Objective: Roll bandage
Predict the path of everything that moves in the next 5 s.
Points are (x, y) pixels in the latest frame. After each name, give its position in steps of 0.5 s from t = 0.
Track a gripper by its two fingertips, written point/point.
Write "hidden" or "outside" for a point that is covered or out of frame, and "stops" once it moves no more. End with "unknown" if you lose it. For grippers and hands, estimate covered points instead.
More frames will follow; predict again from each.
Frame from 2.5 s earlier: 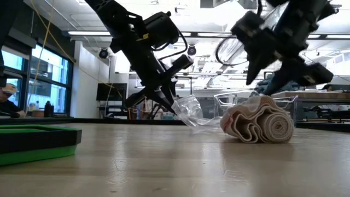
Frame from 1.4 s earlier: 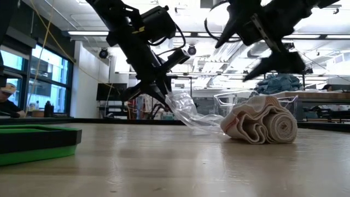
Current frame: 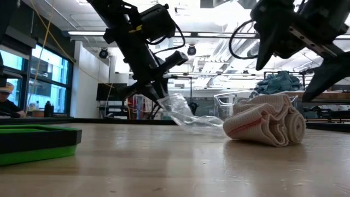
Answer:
beige rolled bandage: (265, 121) (264, 121) (262, 122) (260, 122) (245, 102) (233, 81) (223, 59) (212, 37) (229, 50) (240, 50) (236, 34)
clear plastic zip bag: (190, 116) (180, 115) (180, 115) (180, 114) (172, 112) (184, 107) (211, 100) (237, 92) (205, 90) (206, 70) (226, 48)
robot's left gripper: (171, 110)/(171, 110) (160, 105)/(160, 105) (158, 105)/(158, 105) (161, 104)/(161, 104) (160, 104)/(160, 104) (164, 91)/(164, 91) (194, 79)/(194, 79) (214, 66)/(214, 66) (215, 59)/(215, 59) (231, 44)/(231, 44) (239, 24)/(239, 24)
robot's right gripper: (258, 73)/(302, 103) (254, 82)/(286, 108) (250, 123)/(289, 135) (235, 122)/(273, 137) (247, 125)/(250, 127) (210, 59)/(212, 61) (202, 42)/(204, 45) (205, 43)/(207, 46) (225, 58)/(228, 60) (230, 60)/(232, 62) (228, 46)/(230, 48)

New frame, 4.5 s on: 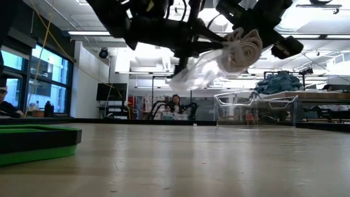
beige rolled bandage: (240, 50) (236, 34) (238, 22) (244, 22) (266, 22) (253, 18) (241, 13) (243, 12) (247, 7) (248, 9) (243, 9)
clear plastic zip bag: (206, 70) (226, 48) (236, 31) (242, 28) (260, 25) (248, 21) (236, 17) (237, 16) (242, 11) (243, 12) (238, 12)
robot's left gripper: (231, 44)/(231, 44) (239, 24)/(239, 24) (240, 5)/(240, 5) (240, 4)/(240, 4) (240, 6)/(240, 6) outside outside outside outside outside outside
robot's right gripper: (230, 60)/(232, 62) (228, 46)/(230, 48) (223, 28)/(225, 31) (228, 38)/(230, 41) (273, 41)/(275, 43) (231, 32)/(234, 35) (227, 27)/(236, 38) (231, 24)/(242, 36) (233, 20)/(244, 31) (236, 23)/(246, 34) (235, 29)/(244, 38)

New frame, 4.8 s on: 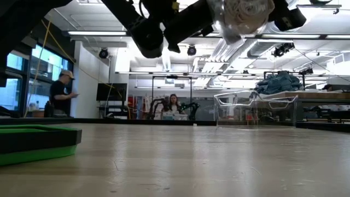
beige rolled bandage: (246, 11) (238, 7) (237, 1) (256, 41) (269, 88) (270, 121) (270, 121) (268, 119) (259, 114) (247, 108) (250, 108)
clear plastic zip bag: (241, 14) (234, 9) (235, 3) (254, 46) (266, 91) (266, 119) (266, 120) (266, 118) (259, 113) (250, 105) (253, 107)
robot's left gripper: outside outside outside outside (246, 72)/(246, 56) (228, 105)/(231, 91) (213, 85)/(214, 69) (190, 110)/(195, 96) (209, 93)/(216, 83) (201, 90)/(203, 83) (216, 78)/(214, 77)
robot's right gripper: (235, 28)/(243, 37) (229, 26)/(239, 36) (224, 18)/(234, 29) (243, 40)/(253, 48) (265, 101)/(274, 103) (270, 148)/(280, 147) (271, 147)/(281, 147) (273, 147)/(281, 149) (247, 126)/(254, 132) (238, 114)/(242, 123) (239, 116)/(239, 124)

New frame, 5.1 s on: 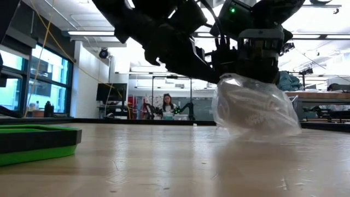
beige rolled bandage: (252, 109) (254, 112) (259, 116) (262, 118) (264, 115) (261, 116) (253, 116) (242, 95) (233, 62) (231, 23) (230, 12)
clear plastic zip bag: (255, 107) (258, 112) (268, 115) (271, 117) (273, 115) (270, 118) (261, 119) (245, 101) (231, 69) (226, 26) (226, 15)
robot's left gripper: (221, 77)/(218, 77) (233, 86)/(233, 84) (242, 94)/(241, 93) (247, 106)/(247, 106) (246, 104)/(246, 104) (241, 110)/(241, 110) (227, 130)/(227, 130) (217, 102)/(217, 102) (212, 58)/(212, 58) (214, 7)/(214, 7) outside
robot's right gripper: (241, 118)/(241, 125) (244, 123)/(243, 129) (251, 128)/(249, 133) (250, 130)/(249, 134) (262, 117)/(261, 122) (265, 108)/(263, 114) (255, 86)/(254, 92) (248, 61)/(255, 74) (233, 44)/(238, 59) (226, 11)/(228, 33) (238, 12)/(237, 31)

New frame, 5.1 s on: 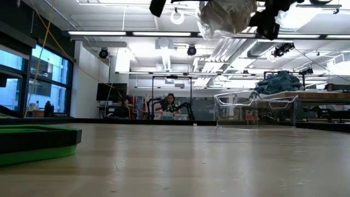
beige rolled bandage: (230, 11) (228, 4) (225, 1) (227, 3) (230, 11) (225, 25) (220, 42) (221, 68) (222, 92) (224, 107) (225, 120)
clear plastic zip bag: (226, 14) (226, 9) (221, 7) (222, 8) (228, 18) (224, 33) (219, 46) (221, 64) (222, 82) (223, 101) (224, 115)
robot's left gripper: outside outside outside outside (215, 2)/(215, 2) (200, 19)/(200, 19) (196, 29)/(196, 29) (193, 48)/(193, 48) (188, 49)/(187, 45) (160, 55)/(160, 46) (138, 62)/(139, 53)
robot's right gripper: (239, 7)/(238, 26) (234, 15)/(233, 34) (224, 16)/(225, 32) (218, 23)/(218, 23) (238, 9)/(238, 9) (228, 30)/(228, 30) (223, 38)/(223, 38) (205, 37)/(205, 37) (211, 49)/(211, 49) (210, 47)/(211, 49) (193, 53)/(196, 62)

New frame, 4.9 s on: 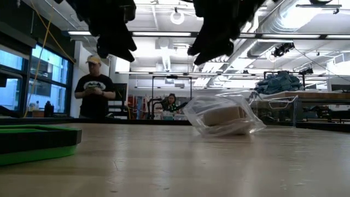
beige rolled bandage: (225, 120) (225, 120) (228, 121) (227, 122) (216, 122) (213, 122) (217, 122) (176, 118) (167, 120) (162, 123) (158, 121)
clear plastic zip bag: (224, 115) (224, 115) (230, 118) (232, 122) (219, 123) (214, 123) (216, 123) (177, 117) (166, 119) (164, 124) (167, 121)
robot's left gripper: (134, 60)/(135, 51) (173, 75)/(175, 69) (198, 103)/(198, 104) (209, 110)/(209, 110) (197, 136)/(197, 136) (198, 75)/(198, 75) (207, 109)/(207, 109) (153, 137)/(153, 137) (156, 79)/(156, 79) (181, 119)/(181, 119) (187, 131)/(187, 131)
robot's right gripper: (192, 55)/(195, 64) (216, 84)/(217, 84) (227, 115)/(227, 115) (228, 119)/(228, 119) (227, 120)/(227, 120) (228, 86)/(228, 86) (209, 109)/(209, 109) (219, 122)/(219, 122) (222, 88)/(222, 88) (189, 91)/(189, 91) (173, 113)/(173, 114)

